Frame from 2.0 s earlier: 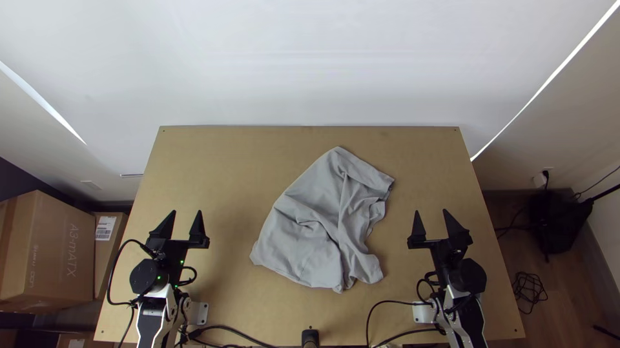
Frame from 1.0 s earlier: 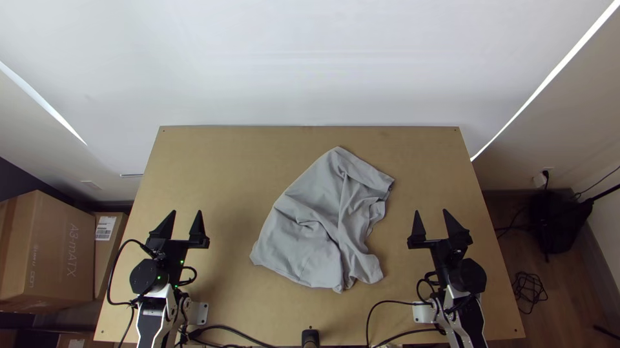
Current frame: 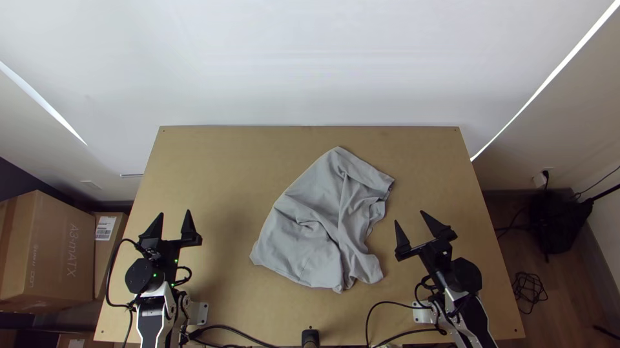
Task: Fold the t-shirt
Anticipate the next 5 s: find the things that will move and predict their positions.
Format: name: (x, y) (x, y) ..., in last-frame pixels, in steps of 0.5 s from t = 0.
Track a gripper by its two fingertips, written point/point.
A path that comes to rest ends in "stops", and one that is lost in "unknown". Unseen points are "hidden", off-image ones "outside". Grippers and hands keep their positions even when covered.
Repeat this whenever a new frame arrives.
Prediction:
grey t-shirt: (325, 224) (325, 224) (325, 224) (325, 224) (325, 224) (327, 223) (328, 221) (329, 219) (339, 211) (352, 201) (364, 192)
robot's left gripper: (165, 213)/(194, 211) (153, 199)/(184, 196) (133, 193)/(165, 185) (127, 205)/(159, 194) (134, 210)/(163, 197) (142, 211)/(170, 199) (142, 210)/(169, 198) (151, 208)/(178, 197) (196, 205)/(222, 204) (243, 208)/(267, 217) (294, 229)/(312, 248)
robot's right gripper: (393, 220)/(421, 210) (379, 207)/(407, 188) (328, 241)/(342, 210) (314, 284)/(322, 254) (300, 297)/(307, 268) (291, 294)/(299, 267) (287, 292)/(296, 266) (285, 262)/(299, 237) (325, 179)/(347, 167) (386, 130)/(411, 129) (412, 119)/(437, 122)

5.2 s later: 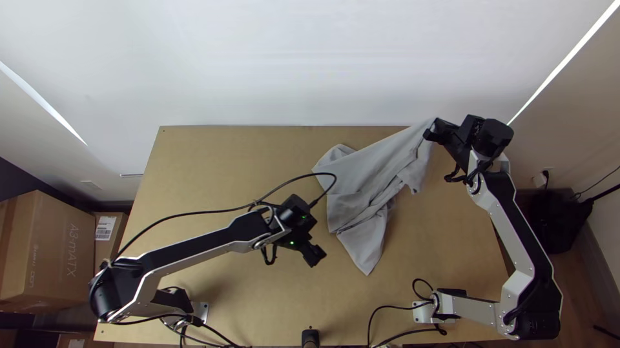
grey t-shirt: (368, 189) (373, 188) (372, 189) (372, 189) (362, 183) (345, 171) (328, 160) (325, 158) (325, 158) (308, 196) (302, 246)
robot's left gripper: (310, 240)/(327, 260) (332, 260)/(351, 274) (353, 261)/(375, 271) (358, 261)/(380, 272) (338, 235)/(361, 242) (300, 172)/(300, 172) (226, 134)/(226, 134) (151, 92)/(151, 92) (59, 73)/(59, 73) outside (156, 189)/(156, 189)
robot's right gripper: (423, 114)/(448, 119) (432, 111)/(457, 120) (421, 117)/(447, 125) (421, 121)/(447, 128) (422, 130)/(449, 137) (431, 136)/(459, 145) (430, 113)/(460, 120) (443, 52)/(477, 59) (540, 33)/(576, 40) (602, 117)/(616, 105) (430, 146)/(456, 146)

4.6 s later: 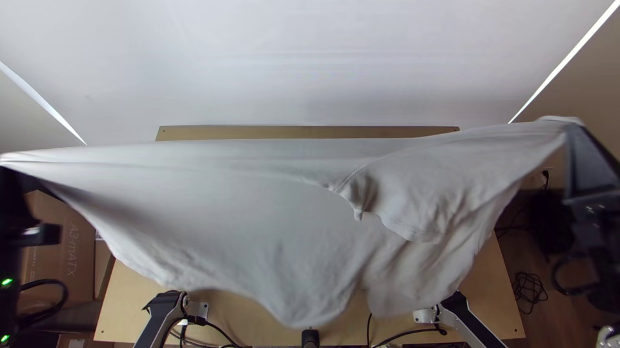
grey t-shirt: (300, 215) (302, 253) (312, 246) (312, 224) (312, 208) stops
robot's left gripper: (14, 146)/(14, 146) (169, 190)/(169, 190) (200, 171)/(200, 171) (212, 155)/(212, 155) (206, 142)/(228, 140) (192, 129)/(216, 126) (159, 133)/(189, 130) (152, 150)/(183, 146) (151, 157)/(182, 154) (150, 161)/(181, 158) (175, 210)/(203, 218)
robot's right gripper: (567, 114)/(585, 106) (416, 153)/(442, 155) (387, 150)/(410, 155) (378, 134)/(399, 140) (375, 117)/(396, 123) (392, 118)/(415, 126) (423, 169)/(450, 180) (411, 223)/(434, 232) (402, 231)/(423, 236) (395, 231)/(417, 234) (395, 234)/(416, 237)

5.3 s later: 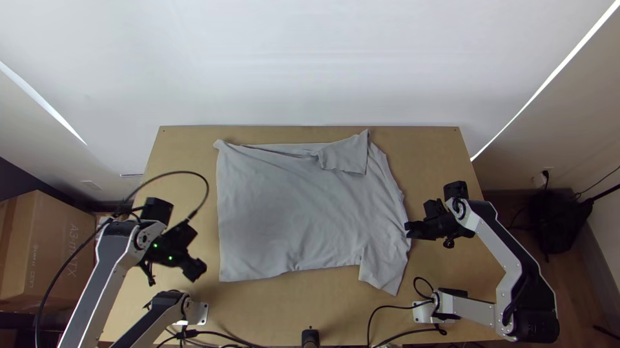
grey t-shirt: (312, 210) (313, 210) (314, 209) (314, 209) (315, 204) (314, 192) (305, 158) (296, 124) (289, 113) (293, 197) (300, 254)
robot's left gripper: (189, 256)/(209, 272) (207, 269)/(222, 291) (213, 274)/(228, 294) (221, 274)/(236, 293) (230, 265)/(246, 285) (208, 239)/(230, 250) (192, 177)/(220, 181) (133, 81)/(172, 80) (48, 37)/(99, 30) outside (101, 189)/(143, 189)
robot's right gripper: (396, 234)/(418, 237) (398, 226)/(420, 230) (399, 224)/(422, 228) (400, 222)/(423, 226) (401, 221)/(424, 225) (410, 212)/(434, 215) (423, 175)/(450, 177) (442, 81)/(474, 83) (496, 40)/(543, 39) outside (466, 146)/(500, 147)

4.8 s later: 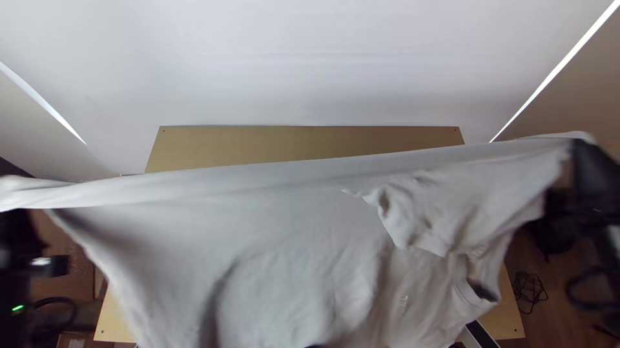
grey t-shirt: (295, 246) (306, 265) (306, 251) (308, 242) (311, 214) (310, 209) stops
robot's left gripper: outside/(42, 166) (161, 202)/(195, 206) (187, 176)/(216, 179) (205, 166)/(230, 168) (211, 145)/(234, 146) (214, 138)/(237, 138) (188, 130)/(213, 128) (157, 141)/(185, 138) (153, 151)/(183, 149) (154, 153)/(183, 149) (153, 158)/(183, 155)
robot's right gripper: (560, 126)/(605, 125) (409, 175)/(435, 179) (390, 159)/(413, 163) (382, 151)/(404, 155) (381, 132)/(402, 137) (381, 124)/(402, 129) (405, 126)/(427, 135) (431, 177)/(453, 192) (408, 229)/(431, 240) (396, 235)/(418, 243) (387, 237)/(409, 243)

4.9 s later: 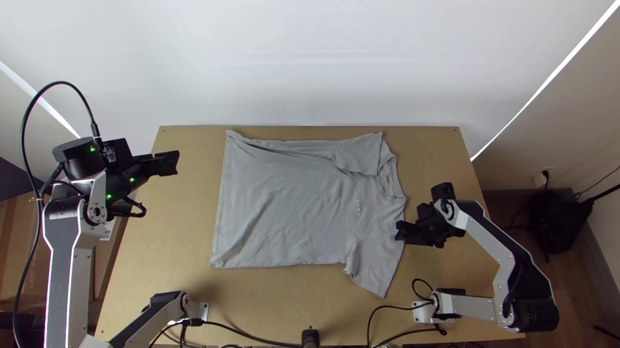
grey t-shirt: (309, 205) (309, 205) (310, 205) (310, 205) (308, 189) (306, 172) (310, 142) (318, 114) (313, 180) (312, 236) (313, 256)
robot's left gripper: (154, 157)/(183, 153) (176, 211)/(202, 222) (192, 257)/(206, 278) (203, 258)/(217, 277) (211, 250)/(227, 266) (202, 195)/(225, 203) (187, 130)/(187, 130) (89, 43)/(136, 39) outside (90, 153)/(90, 153) (190, 174)/(190, 174)
robot's right gripper: (388, 237)/(410, 243) (389, 236)/(412, 240) (390, 234)/(413, 238) (393, 232)/(416, 237) (397, 231)/(421, 236) (409, 205)/(434, 209) (430, 114)/(460, 116) (482, 22)/(518, 29) outside (528, 126)/(564, 122) (404, 177)/(429, 179)

